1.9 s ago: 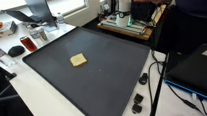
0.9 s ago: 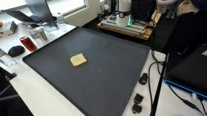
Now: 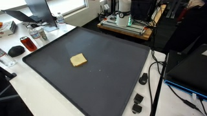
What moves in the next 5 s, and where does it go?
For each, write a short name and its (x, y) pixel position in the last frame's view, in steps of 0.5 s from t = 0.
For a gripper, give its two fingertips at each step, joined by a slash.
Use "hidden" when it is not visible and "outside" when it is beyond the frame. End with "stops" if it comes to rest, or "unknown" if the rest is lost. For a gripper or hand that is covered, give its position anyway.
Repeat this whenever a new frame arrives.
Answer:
gripper: outside outside (84, 17)/(87, 18) (81, 32)/(84, 34) (82, 41)/(83, 44) (81, 43)/(83, 46) (83, 48)/(84, 51) (77, 52)/(79, 55) (68, 55)/(69, 57) (60, 54)/(61, 56) (55, 53)/(56, 54)

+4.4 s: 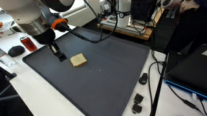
gripper: (61, 54)/(62, 57) (57, 53)/(57, 55) (54, 53)/(55, 55) (54, 53)/(55, 55) (54, 52)/(55, 53) (56, 52)/(56, 53) (60, 50)/(60, 50) (69, 46)/(69, 46) (74, 42)/(74, 42) (76, 40)/(76, 41) (76, 39)/(77, 40)

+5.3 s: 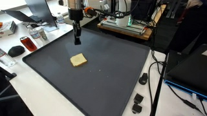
gripper: (77, 40)/(78, 41) (85, 45)/(86, 46) (84, 50)/(86, 52) (83, 53)/(85, 54) (83, 55)/(85, 56) (83, 56)/(85, 57) (83, 56)/(85, 57) (84, 56)/(86, 57) (84, 57)/(86, 58) stops

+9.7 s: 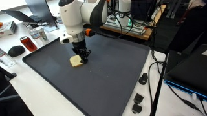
gripper: (83, 59)/(85, 60) (84, 58)/(86, 59) (86, 55)/(88, 57) (85, 51)/(87, 53) (79, 50)/(81, 53) (75, 53)/(78, 55) (76, 54)/(78, 57) (73, 56)/(76, 58) (72, 58)/(74, 59) (73, 59)/(75, 60) (69, 58)/(71, 59)

